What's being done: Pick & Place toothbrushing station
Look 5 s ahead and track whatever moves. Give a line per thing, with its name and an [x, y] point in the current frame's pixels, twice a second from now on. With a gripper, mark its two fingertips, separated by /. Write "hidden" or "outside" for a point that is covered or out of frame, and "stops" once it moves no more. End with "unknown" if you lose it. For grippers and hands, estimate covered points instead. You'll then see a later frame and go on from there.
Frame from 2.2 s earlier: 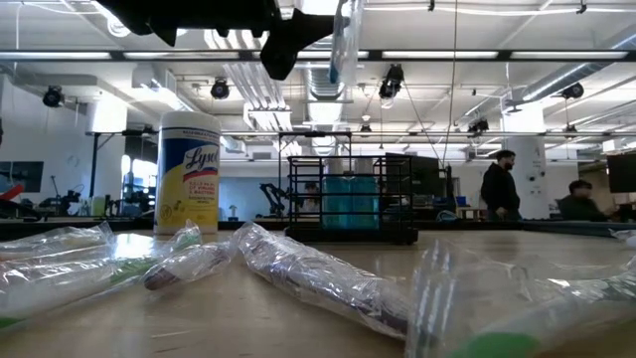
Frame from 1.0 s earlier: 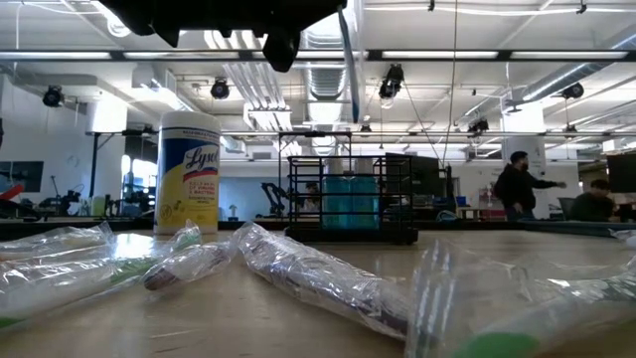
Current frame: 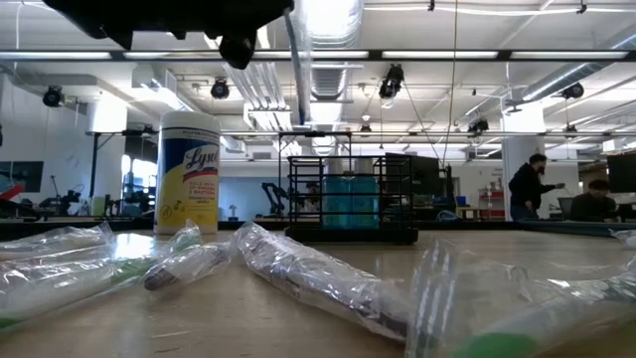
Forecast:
wrapped light blue toothbrush: [296, 55] [289, 60] [282, 84] [295, 103] [306, 133] [313, 157] [310, 159] [302, 165] stops
robot's left gripper: [292, 4]/[292, 3] [289, 21]/[289, 20] [273, 50]/[273, 49] [289, 69]/[289, 68] [303, 102]/[303, 102] [312, 129]/[313, 129] [309, 129]/[312, 126] [303, 109]/[308, 99] [238, 23]/[228, 1] [151, 52]/[150, 51] [158, 72]/[158, 72]
robot's right gripper: outside outside [427, 46]/[427, 46] [436, 56]/[436, 56] [436, 56]/[436, 56] [436, 57]/[436, 57] [436, 56]/[436, 56] [436, 57]/[436, 57] [436, 59]/[436, 59] [437, 62]/[436, 62] [448, 64]/[448, 64]

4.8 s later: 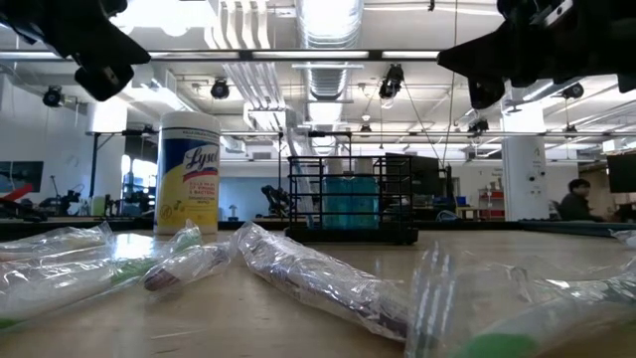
wrapped blue toothbrush: [629, 238] [629, 238] [629, 238] [630, 238] [627, 233] [619, 223] [520, 90] [415, 5] [368, 8] [344, 10] [341, 9]
robot's left gripper: [148, 66]/[148, 66] [155, 76]/[154, 75] [138, 68]/[136, 67] [126, 67]/[125, 66] [131, 56]/[129, 55] [145, 14]/[144, 13] outside outside outside outside outside
robot's right gripper: [438, 58]/[438, 58] [531, 104]/[531, 105] outside outside outside outside [473, 48]/[473, 49] outside outside outside outside

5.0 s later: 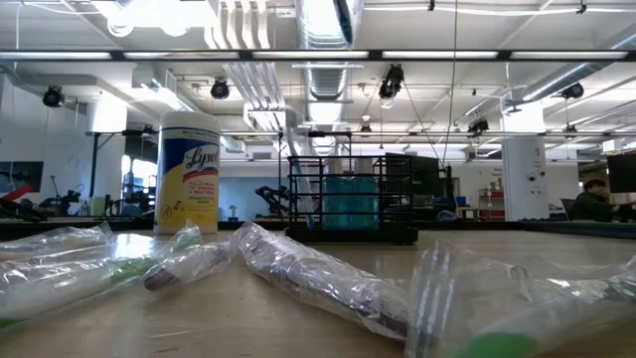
wrapped blue toothbrush: [341, 9] [318, 8] [296, 6] [291, 27] [298, 61] [304, 95] [306, 118] [311, 143] [311, 157] stops
robot's left gripper: outside outside outside outside [276, 28]/[276, 27] [309, 68]/[309, 67] [310, 90]/[310, 90] [319, 122]/[319, 122] [319, 141]/[320, 141] [315, 134]/[322, 130] [298, 94]/[308, 82]
robot's right gripper: outside outside outside outside [430, 47]/[430, 48] [444, 61]/[444, 61] [443, 51]/[443, 51] stops

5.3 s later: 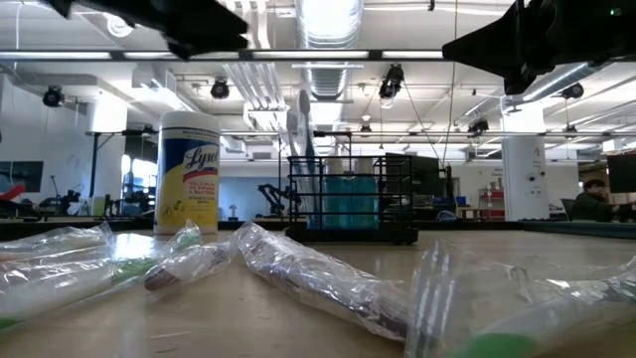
wrapped orange toothbrush: [38, 247] [38, 247] [38, 247] [38, 247] [38, 247] [38, 247] [38, 247] [43, 243] [68, 218] [194, 58] [250, 14]
robot's left gripper: [250, 44]/[251, 29] [150, 65]/[149, 65] [126, 122]/[125, 121] [110, 121]/[110, 121] [63, 142]/[63, 142] [29, 169]/[28, 155] [14, 236]/[23, 234] [6, 284]/[8, 296] [54, 246]/[54, 246] [235, 22]/[235, 21] outside
robot's right gripper: [443, 51]/[443, 52] [443, 51]/[443, 52] [443, 44]/[443, 45] outside [471, 76]/[471, 76] [481, 73]/[480, 74] [481, 73]/[480, 74] [480, 72]/[480, 72] [481, 73]/[481, 74] [482, 76]/[481, 76] [482, 41]/[482, 42]

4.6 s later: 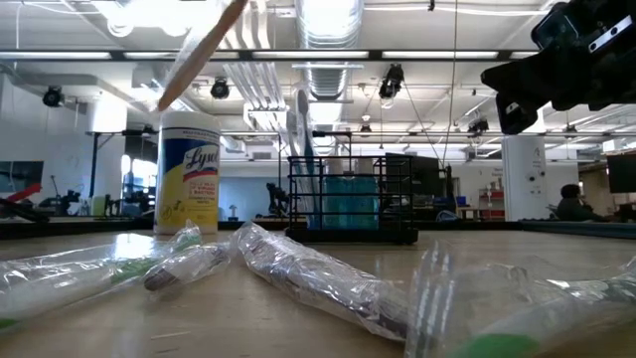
wrapped orange toothbrush: [215, 32] [256, 11] [283, 27] [331, 33] [347, 42] [349, 44] [355, 43] [363, 40] [407, 22] [432, 15] [427, 40]
robot's left gripper: outside outside outside outside outside outside outside outside outside [167, 69]/[167, 69] [157, 47]/[157, 47]
robot's right gripper: [483, 75]/[482, 76] [480, 34]/[480, 35] outside outside outside outside outside outside outside outside [422, 13]/[422, 13]

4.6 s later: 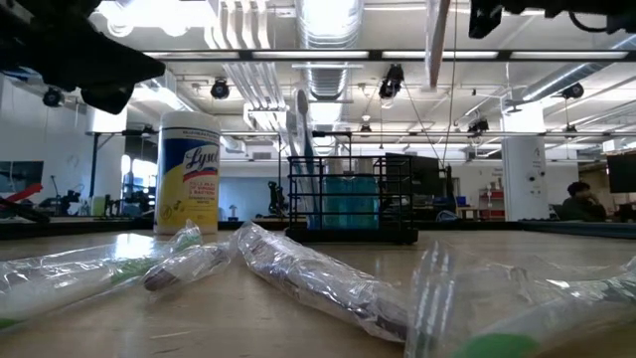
wrapped orange toothbrush: [438, 14] [423, 49] [408, 85] [393, 120] [388, 148] [386, 160] stops
robot's left gripper: [162, 65]/[162, 64] [160, 49]/[159, 48] [161, 51]/[160, 49] [161, 51]/[159, 49] [161, 50]/[159, 48] [160, 50]/[159, 48] [161, 44]/[160, 43] outside outside [194, 7]/[194, 7] [178, 47]/[178, 47]
robot's right gripper: outside [414, 25]/[414, 25] [388, 56]/[388, 56] [387, 85]/[387, 85] [378, 123]/[378, 123] [376, 133]/[376, 135] [383, 93]/[384, 99] [417, 50]/[415, 57] outside outside [498, 53]/[498, 53]

